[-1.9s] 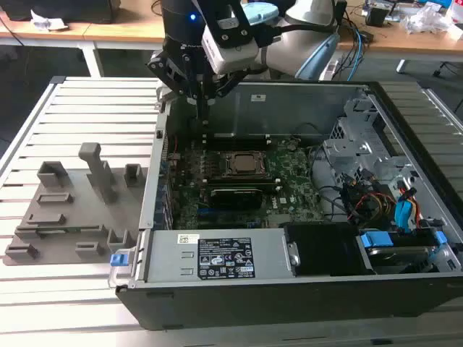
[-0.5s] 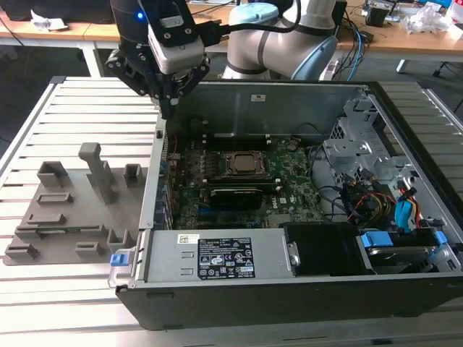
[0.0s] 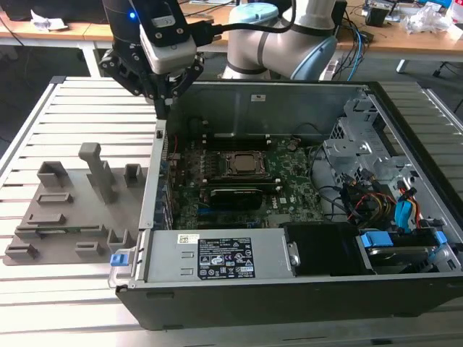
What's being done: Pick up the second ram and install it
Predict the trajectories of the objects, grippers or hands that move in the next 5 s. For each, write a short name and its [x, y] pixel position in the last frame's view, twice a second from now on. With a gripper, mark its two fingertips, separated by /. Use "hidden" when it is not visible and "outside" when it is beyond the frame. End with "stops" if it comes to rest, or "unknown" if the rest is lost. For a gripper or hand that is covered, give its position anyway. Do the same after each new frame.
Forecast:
gripper: [159, 128]/[159, 128] [150, 128]/[150, 128] [138, 128]/[138, 128] [130, 129]/[130, 129] [118, 129]/[118, 129] [103, 129]/[103, 129] [91, 129]/[90, 129] [72, 130]/[71, 130] [58, 130]/[57, 130] [48, 131]/[47, 131] [39, 131]/[39, 131]

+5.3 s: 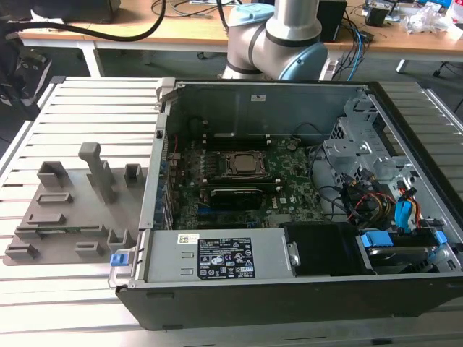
gripper: [34, 131]/[34, 131] [25, 133]/[24, 133] [21, 141]/[20, 141] stops

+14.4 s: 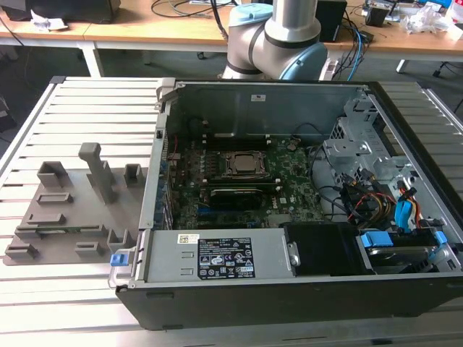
gripper: [16, 142]/[16, 142] [17, 142]/[17, 142] [17, 142]/[17, 142] [18, 142]/[18, 143] [18, 143]/[18, 143] [18, 144]/[18, 144] [19, 144]/[18, 145] [22, 140]/[15, 150] [24, 144]/[18, 154] [26, 147]/[20, 158] [32, 155]/[25, 165]

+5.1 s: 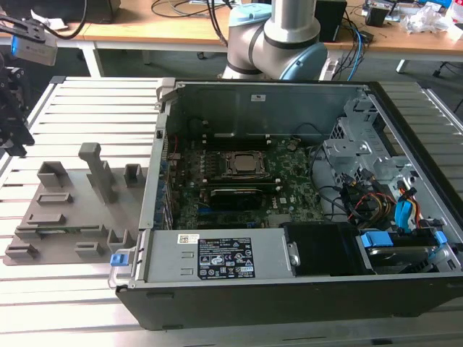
gripper: [32, 156]/[26, 166] [34, 159]/[28, 169] [36, 161]/[30, 171] [37, 163]/[31, 173] [39, 165]/[33, 175] [41, 168]/[35, 178] [43, 171]/[37, 181] [44, 174]/[39, 183] [46, 176]/[41, 186] [48, 178]/[43, 188] [49, 180]/[44, 190]

